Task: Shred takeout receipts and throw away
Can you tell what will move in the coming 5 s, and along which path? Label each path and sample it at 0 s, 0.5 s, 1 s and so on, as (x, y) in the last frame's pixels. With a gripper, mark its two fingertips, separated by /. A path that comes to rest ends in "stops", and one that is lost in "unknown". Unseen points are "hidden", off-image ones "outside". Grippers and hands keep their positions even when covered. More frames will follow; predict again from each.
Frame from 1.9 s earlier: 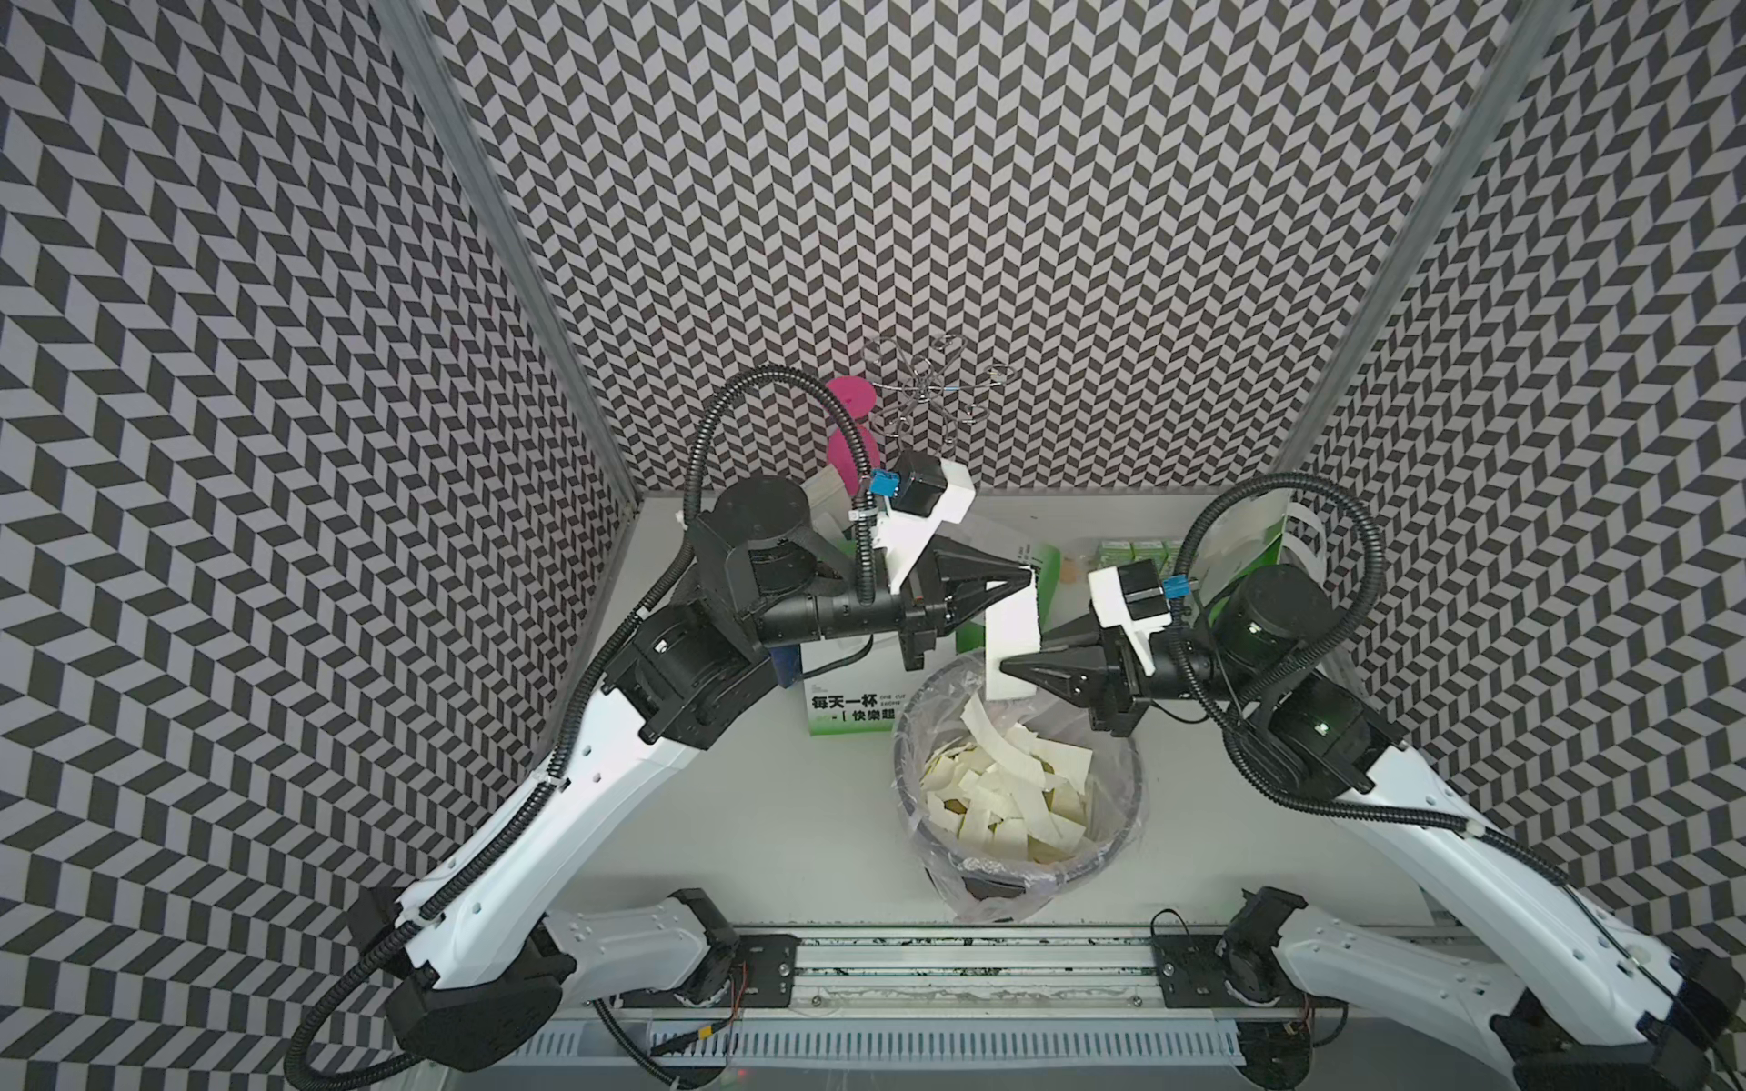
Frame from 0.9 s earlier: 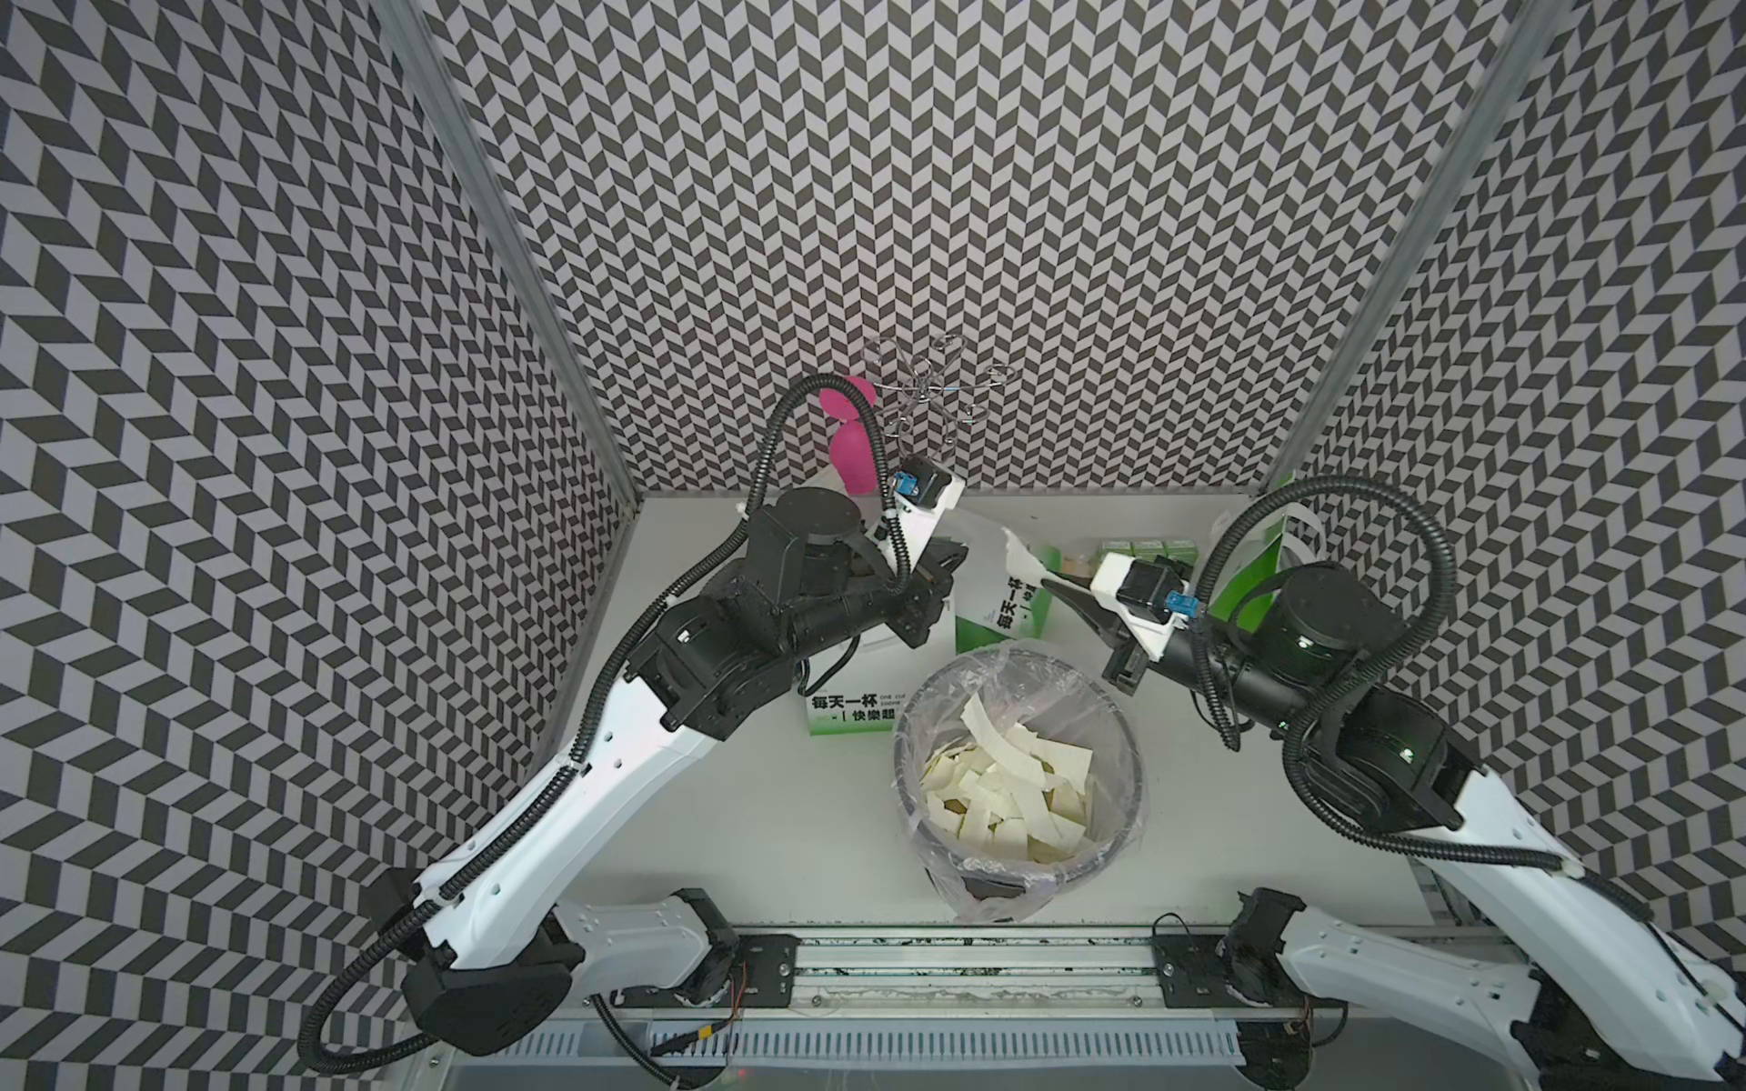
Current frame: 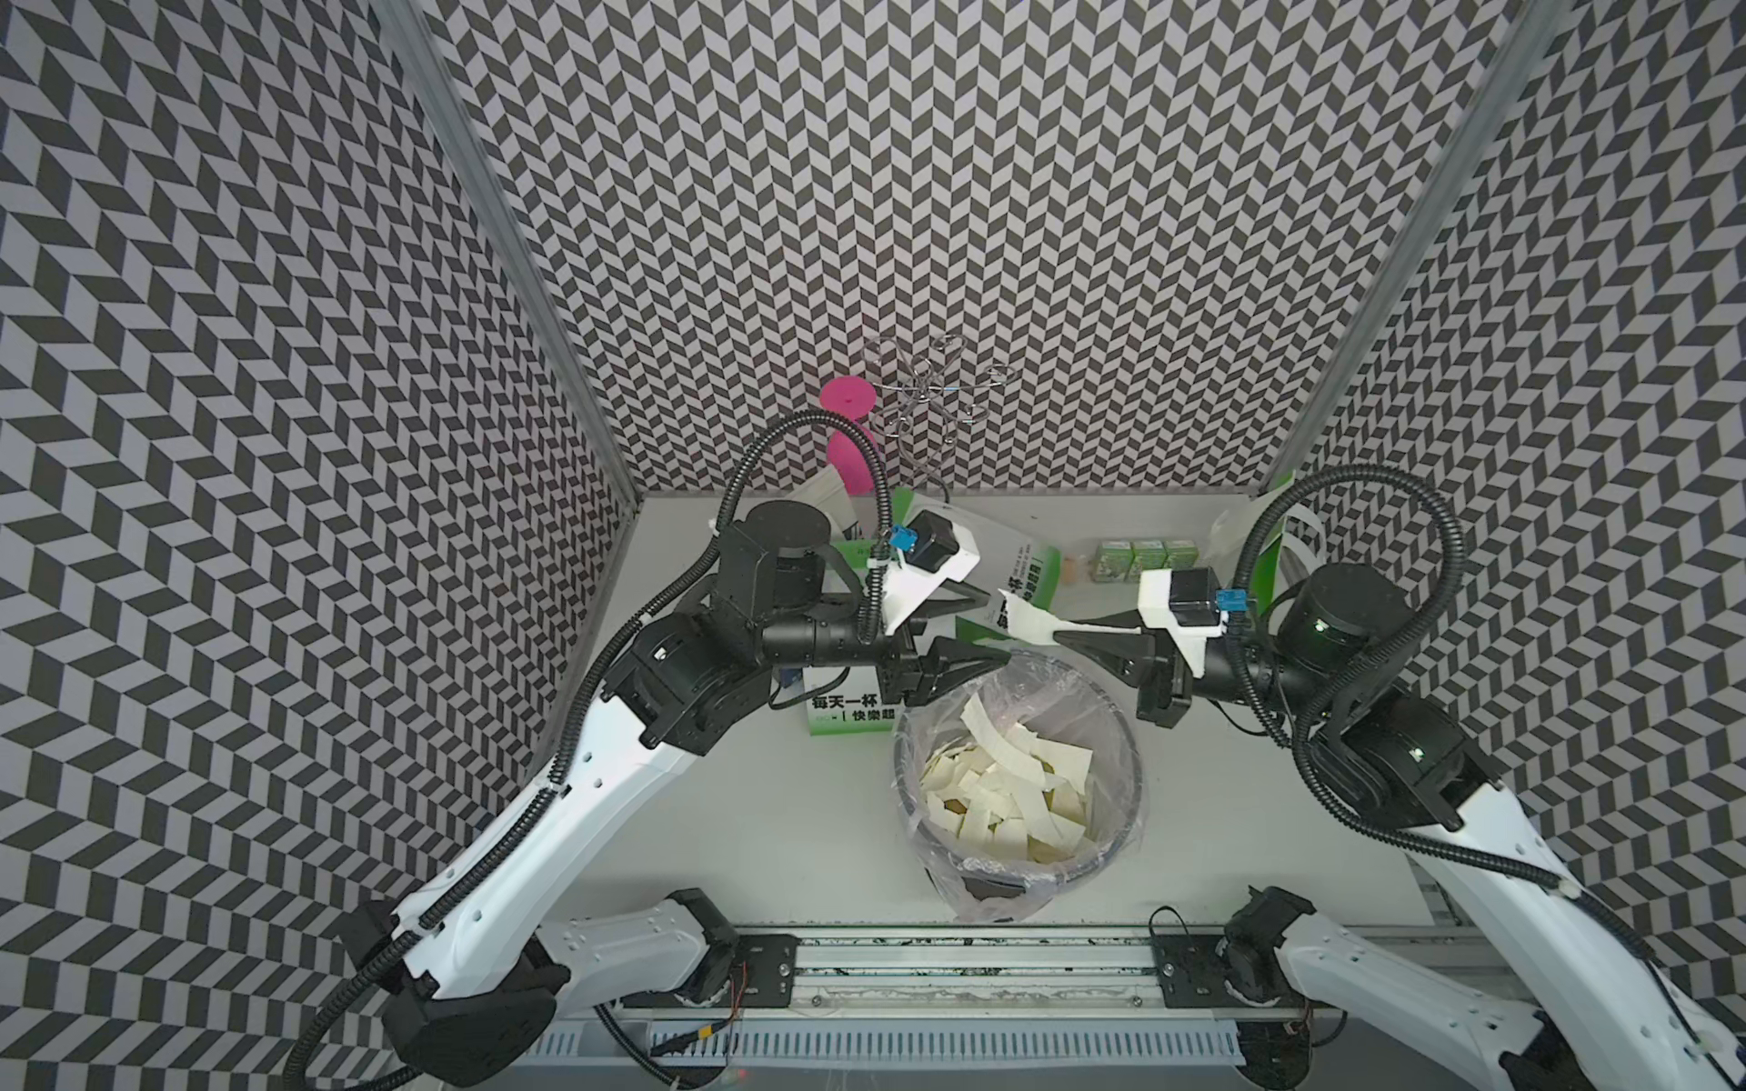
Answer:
narrow white receipt: (1034, 622) (1031, 660) (1031, 658) (1031, 653) (1031, 643) (1018, 645) (1017, 644) (997, 671) (993, 706) (1007, 764) (1009, 783)
robot's left gripper: (989, 601)/(1008, 656) (1013, 600)/(1024, 671) (1028, 639)/(1029, 654) (1031, 643)/(1031, 656) (1026, 642)/(1026, 644) (1026, 641)/(1026, 643) (1016, 616)/(1017, 617) (992, 627)/(992, 628) (1007, 675)/(1009, 680) (971, 656)/(994, 700) (842, 677)/(879, 702)
robot's right gripper: (1055, 631)/(1055, 629) (1044, 670)/(1043, 668) (1038, 660)/(1038, 657) (1033, 652)/(1032, 649) (1039, 642)/(1040, 616) (1040, 621)/(1040, 614) (1035, 646)/(1036, 643) (1017, 690)/(1018, 687) (1062, 652)/(1063, 649) (1036, 746)/(1052, 692) (1048, 682)/(1090, 628)

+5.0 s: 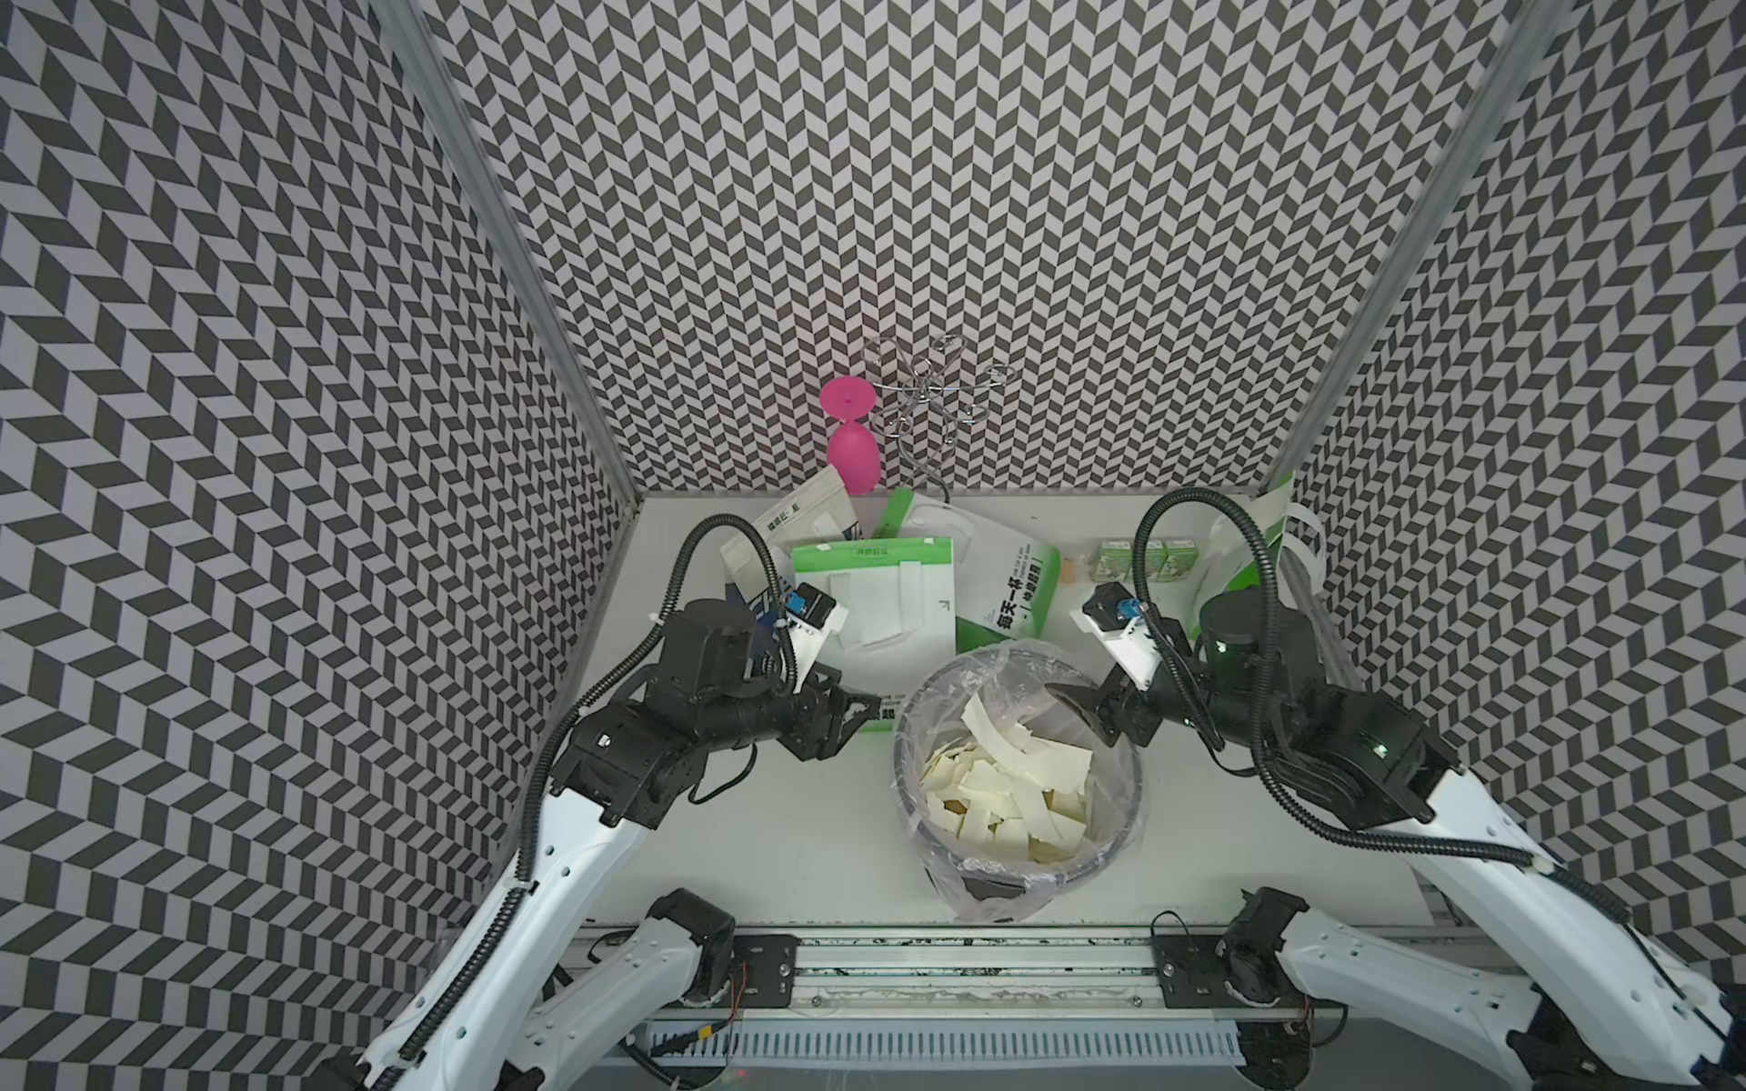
narrow white receipt: (1009, 783) (1014, 783) (1050, 794) (1058, 796) (1058, 796) (1058, 796) (1058, 796) (1058, 796) (1058, 796) (1029, 818) (1001, 843)
trash bin with plastic liner: (1018, 780) (1024, 780) (1065, 793) (1075, 796) (1075, 796) (1075, 796) (1075, 796) (1075, 796) (1075, 796) (1042, 821) (1004, 843)
robot's left gripper: (842, 677)/(879, 702) (864, 740)/(900, 756) (920, 761)/(955, 778) (902, 738)/(940, 748) (917, 726)/(955, 731) (887, 687)/(925, 685) (886, 674)/(922, 674) (895, 670)/(930, 675) (892, 689)/(927, 696) (900, 732)/(935, 741) (869, 719)/(908, 725)
robot's right gripper: (1048, 682)/(1090, 628) (1075, 653)/(1129, 613) (1077, 638)/(1134, 603) (1077, 631)/(1135, 598) (1081, 631)/(1146, 600) (1107, 609)/(1178, 585) (1107, 611)/(1176, 592) (1132, 613)/(1204, 602) (1109, 659)/(1165, 658) (1089, 707)/(1145, 721) (1040, 714)/(1100, 730)

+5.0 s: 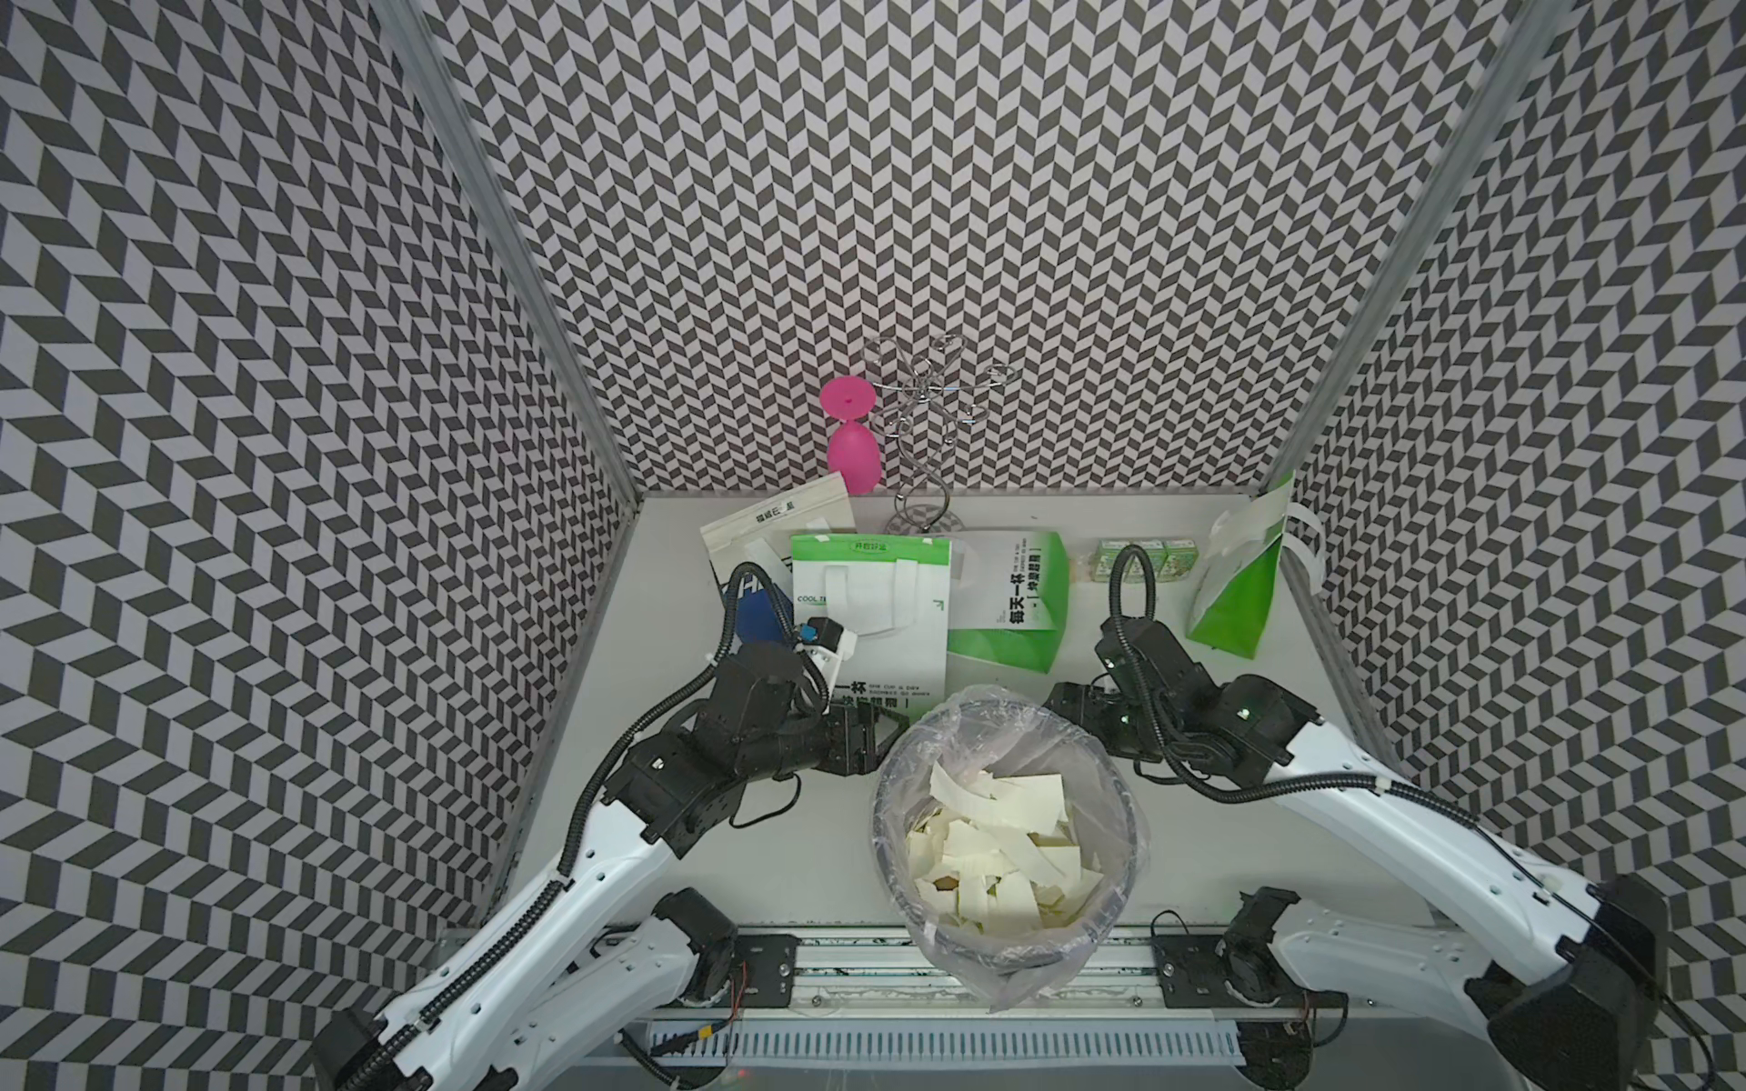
robot's left gripper: (869, 719)/(908, 725) (822, 675)/(864, 672) (804, 662)/(848, 656) (802, 671)/(842, 656) (804, 674)/(845, 659) (807, 682)/(848, 667) (807, 688)/(849, 673) (807, 643)/(848, 632) (827, 588)/(865, 592) (851, 584)/(887, 599) (909, 584)/(947, 607)
robot's right gripper: (1040, 714)/(1100, 730) (1069, 676)/(1128, 699) (1062, 683)/(1109, 688) (1014, 709)/(1052, 704) (993, 702)/(1025, 696) (988, 702)/(1010, 694) (1003, 696)/(1005, 695) (1051, 601)/(1052, 601) (1065, 595)/(1066, 594) (1031, 776)/(1039, 753) (1069, 625)/(1117, 592)

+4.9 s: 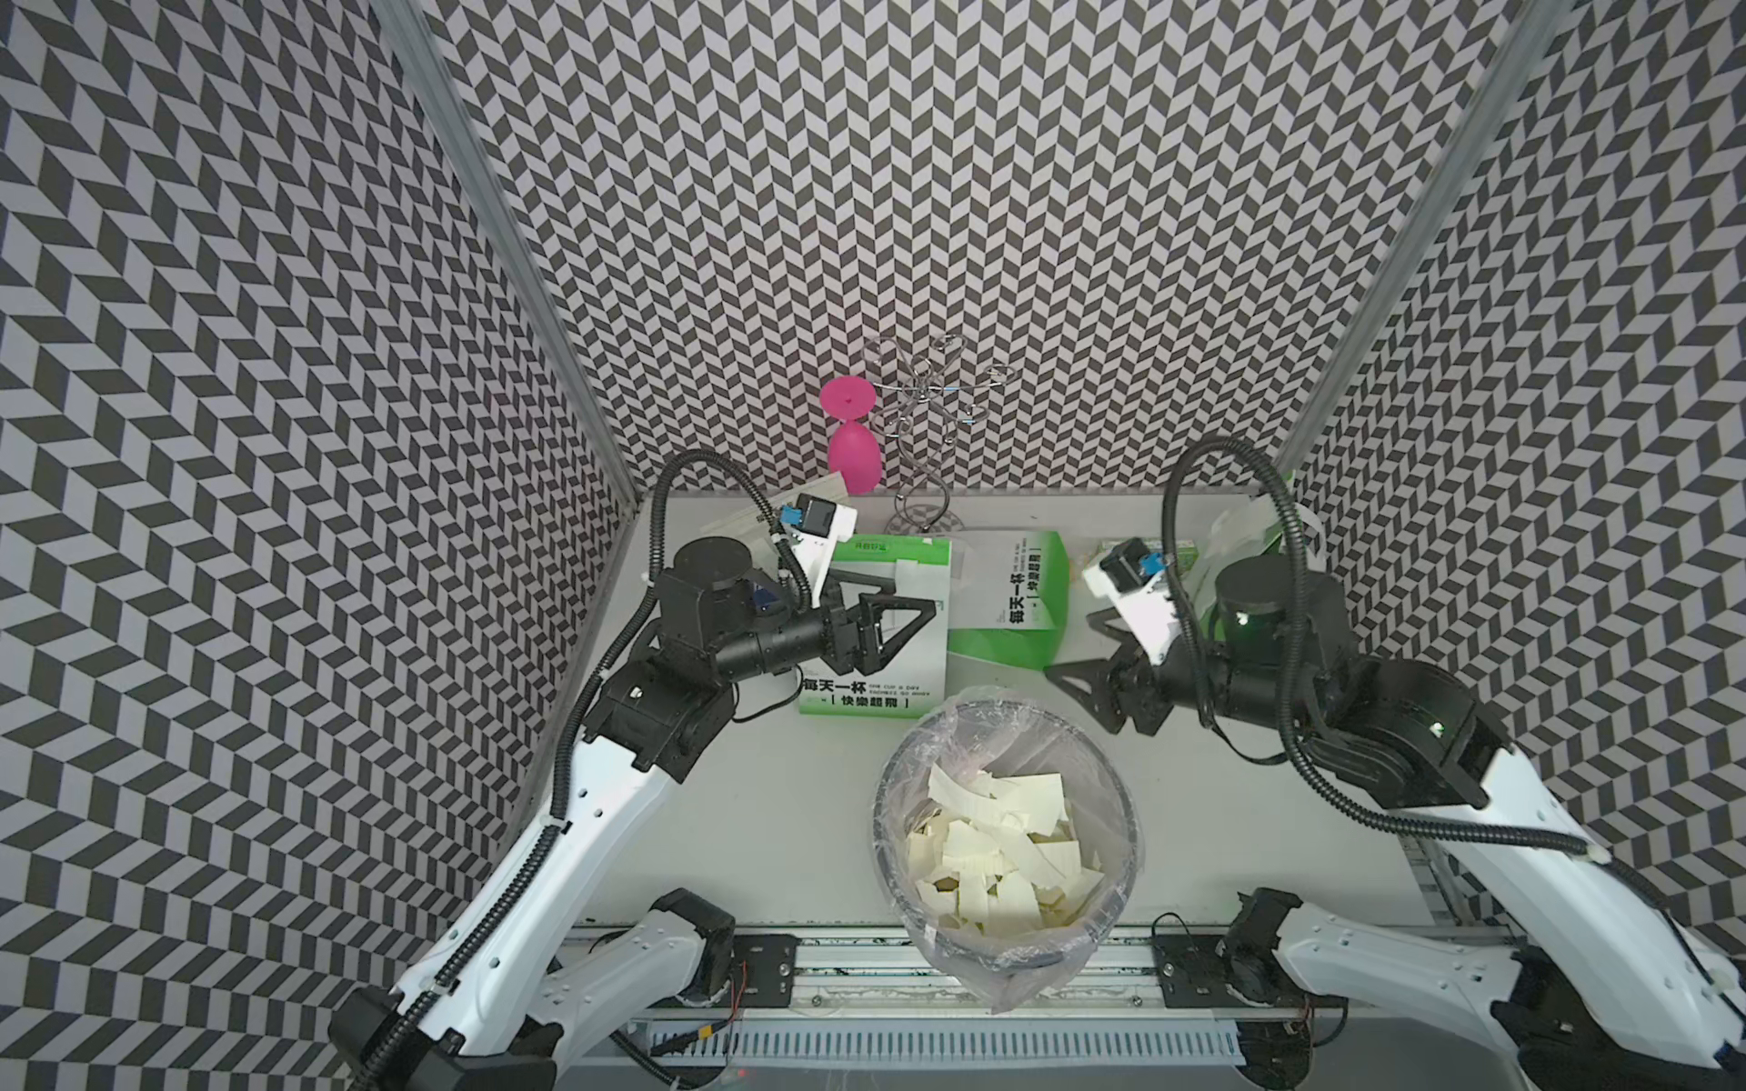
wide white receipt: (1249, 524) (1249, 524) (1245, 526) (1232, 538) (1143, 578) (1064, 597) (1058, 599) (1048, 611) stops
green and white takeout bag: (1244, 576) (1244, 576) (1242, 578) (1234, 588) (1157, 617) (1116, 625) (1114, 623) (1113, 622) (1113, 622) (1121, 614) (1124, 606)
robot's left gripper: (896, 586)/(934, 607) (986, 575)/(1027, 604) (1021, 559)/(1063, 594) (1036, 554)/(1076, 592) (1029, 540)/(1062, 585) (1040, 544)/(1064, 590) (1048, 553)/(1059, 587) (1064, 572)/(1069, 595) stops
robot's right gripper: (1048, 665)/(1089, 624) (1219, 505)/(1294, 522) (1268, 497)/(1317, 515) (1275, 534)/(1277, 535) (1178, 582)/(1180, 582) (1091, 598)/(1092, 597) (1083, 599)/(1084, 598) (1081, 599)/(1082, 599) (1079, 597)/(1088, 594) (1100, 592)/(1114, 588) (1099, 593)/(1101, 593)

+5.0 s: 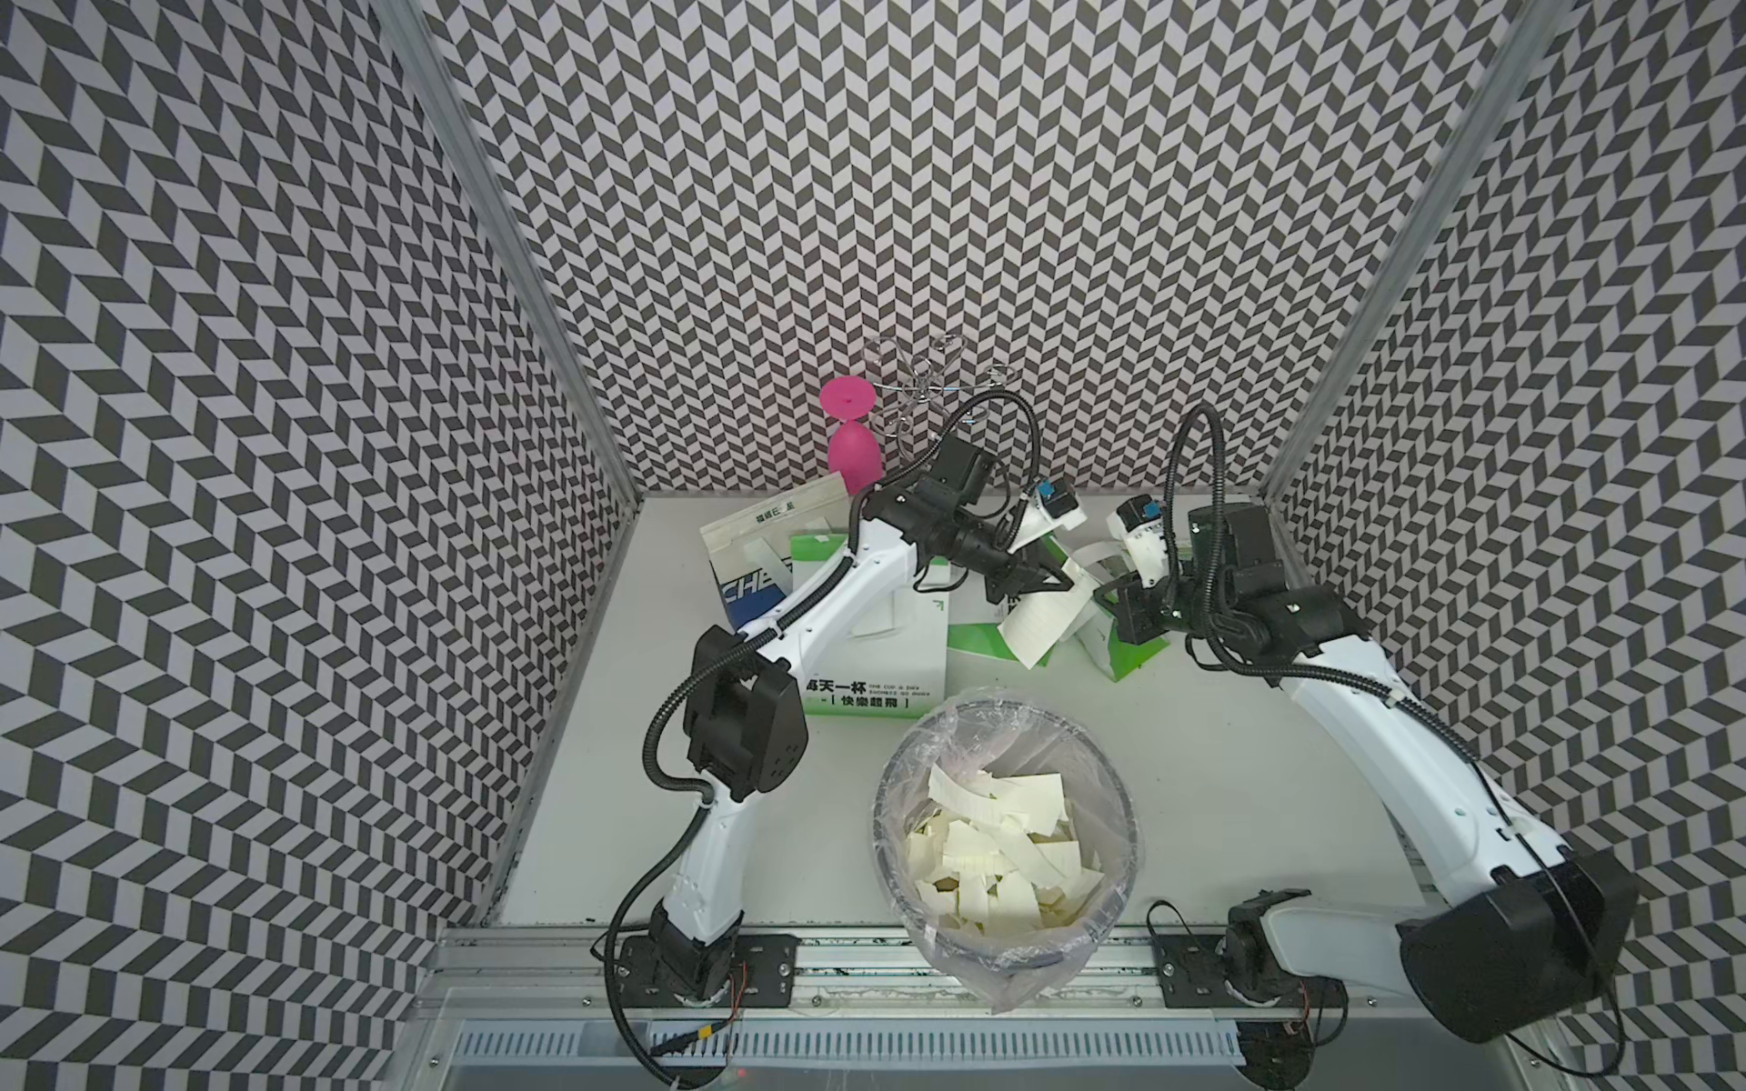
wide white receipt: (1045, 614) (1050, 602) (1035, 559) (1000, 550) (982, 565) (982, 585) (976, 583) (972, 590) (971, 607) (954, 599) (910, 551)
green and white takeout bag: (1124, 606) (1130, 597) (1133, 592) (1141, 592) (1146, 592) stops
robot's left gripper: (1071, 582)/(1071, 583) (1074, 576)/(1074, 577) (1059, 525)/(1060, 527) (1018, 505)/(1019, 507) (988, 529)/(989, 530) (991, 545)/(992, 546) (991, 544)/(994, 565) (994, 541)/(996, 555) (993, 540)/(994, 541) (979, 546)/(980, 546) (919, 489)/(920, 489)
robot's right gripper: (1099, 593)/(1101, 593) (1106, 591)/(1113, 590) (1122, 548)/(1153, 543) (1080, 534)/(1101, 510) (1026, 565)/(1025, 533) (1009, 558)/(1007, 545) (1003, 547)/(1002, 545) (995, 554)/(995, 552) (993, 555)/(994, 553) (973, 625)/(974, 622) (1006, 771)/(1006, 768)

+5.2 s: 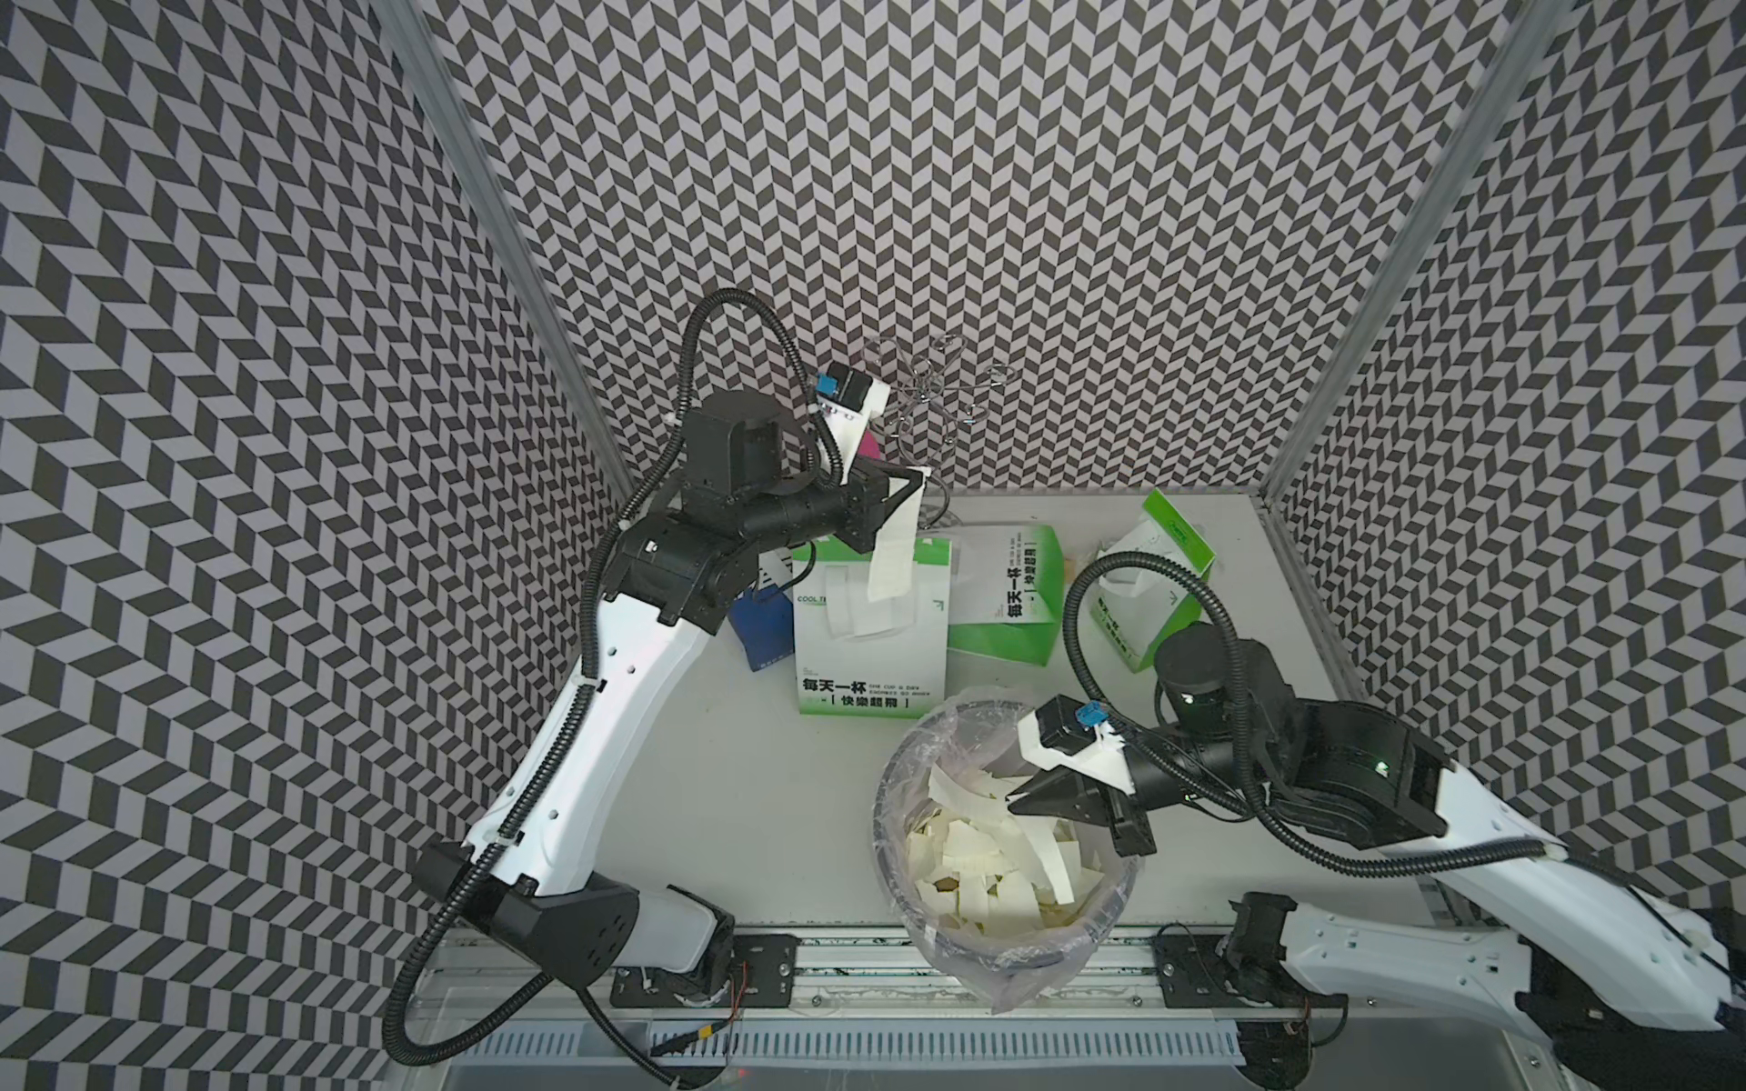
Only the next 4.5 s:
wide white receipt: (895, 535) (942, 579) (989, 624) (1004, 627) (996, 581) hidden (1004, 701) (1017, 843) (1020, 878) (1020, 878)
robot's left gripper: (921, 478)/(922, 479) (984, 528)/(985, 529) (1024, 572)/(1024, 573) (1033, 578)/(1033, 580) (994, 552)/(995, 553) (958, 568)/(960, 569) (1007, 630)/(1008, 632) (1016, 720)/(1045, 761) (930, 595)/(971, 639) (673, 538)/(750, 534)
robot's right gripper: (1010, 807)/(1010, 804) (1018, 694)/(1032, 631) (1010, 677)/(994, 624) (990, 629)/(989, 627) (988, 596)/(989, 594) (1057, 571)/(1058, 569) (1062, 607)/(1063, 605) (1051, 646)/(1051, 644) (1024, 774)/(1014, 724) (1079, 578)/(1136, 549)

